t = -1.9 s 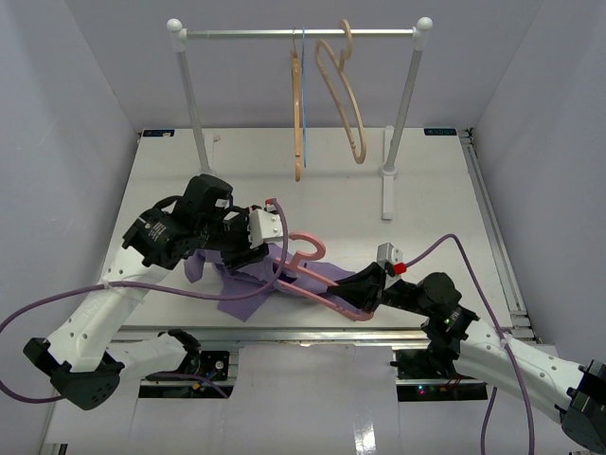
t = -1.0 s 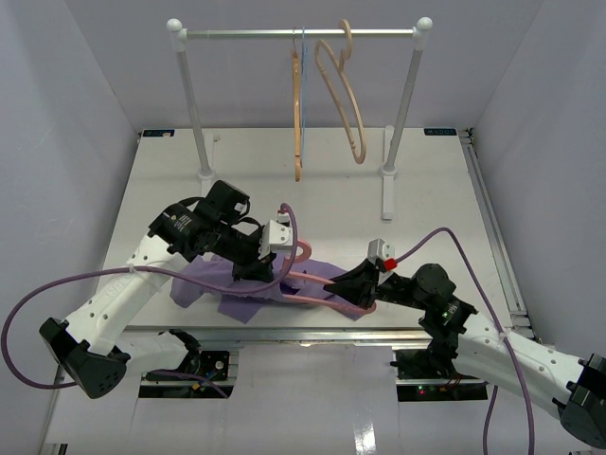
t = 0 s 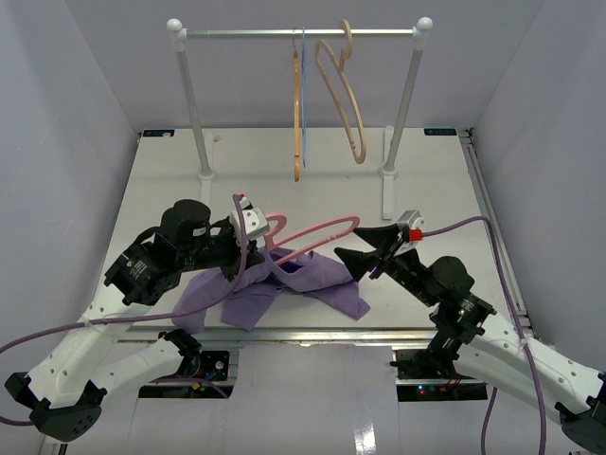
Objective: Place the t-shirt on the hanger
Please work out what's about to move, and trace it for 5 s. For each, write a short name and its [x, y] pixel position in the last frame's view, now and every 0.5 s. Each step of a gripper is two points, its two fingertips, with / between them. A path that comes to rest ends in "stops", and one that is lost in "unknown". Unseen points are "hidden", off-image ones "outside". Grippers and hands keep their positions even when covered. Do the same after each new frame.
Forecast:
purple t-shirt: [267, 287] [271, 287] [273, 287] [274, 287] [275, 286] [286, 280] [299, 273] [293, 273] [303, 282] [311, 284] [309, 277]
pink plastic hanger: [283, 249] [280, 244] [279, 244] [279, 242] [279, 240] [281, 246] [291, 250] [301, 254] [307, 265] [310, 268] [318, 257]
robot's left gripper: [263, 255]/[264, 256] [259, 251]/[260, 251] [261, 253]/[262, 254] [263, 252]/[263, 253] [263, 251]/[264, 252] [264, 260]/[264, 260] [270, 265]/[271, 266] [284, 262]/[284, 262] [295, 273]/[295, 274] [299, 276]/[299, 277] [300, 255]/[300, 256]
robot's right gripper: [335, 248]/[352, 230] [324, 249]/[336, 242] [309, 242]/[322, 239] [302, 249]/[314, 248] [310, 255]/[311, 255] [350, 226]/[350, 226] [365, 215]/[365, 215] [336, 228]/[336, 228] [326, 251]/[333, 238] [297, 254]/[300, 239] [309, 233]/[309, 232]

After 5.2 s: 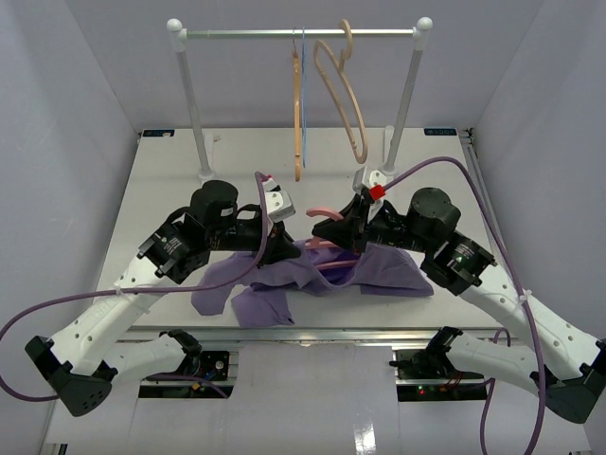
purple t-shirt: [308, 274] [317, 272] [335, 274] [329, 279] [327, 281] [328, 282] [328, 280] [305, 266] [309, 270] [313, 275] [323, 279]
pink plastic hanger: [321, 251] [327, 250] [330, 243] [324, 250] [319, 249] [316, 248] [315, 246] [299, 237] [301, 240] [307, 245] [328, 250]
robot's left gripper: [298, 248]/[298, 250] [276, 238]/[281, 247] [272, 228]/[280, 242] [308, 221]/[312, 239] [317, 240]/[316, 256] [319, 250]/[319, 250] [315, 244]/[315, 244] [299, 235]/[299, 235] [304, 241]/[304, 241] [308, 245]/[308, 245] [301, 209]/[311, 238]
robot's right gripper: [314, 228]/[314, 227] [328, 228]/[328, 227] [331, 217]/[332, 217] [325, 227]/[325, 227] [317, 227]/[317, 227] [311, 225]/[311, 225] [319, 242]/[323, 223] [332, 227]/[336, 206] [320, 239]/[322, 222] [319, 246]/[319, 244] [344, 250]/[344, 249]

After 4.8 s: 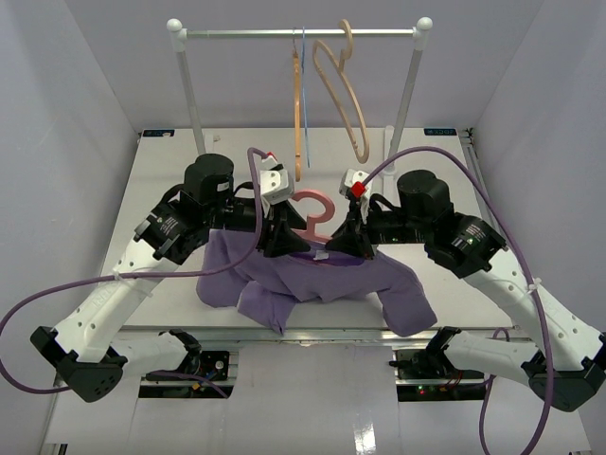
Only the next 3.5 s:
purple t-shirt: [314, 277] [341, 282] [364, 264] [377, 194] [379, 169] [373, 152] [369, 141] [373, 136]
pink plastic hanger: [310, 245] [365, 260] [394, 239] [391, 133] [390, 105] [384, 88] [379, 80] [379, 81]
robot's left gripper: [309, 227]/[311, 247] [290, 196]/[310, 222] [285, 212]/[311, 225] [284, 230]/[308, 239] [280, 247]/[303, 256] stops
robot's right gripper: [326, 244]/[326, 243] [381, 264]/[382, 264] [408, 234]/[409, 234] [400, 133]/[401, 133] [399, 111]/[400, 110] [388, 86]/[389, 86] [384, 85]/[394, 83] [398, 97]/[437, 95]

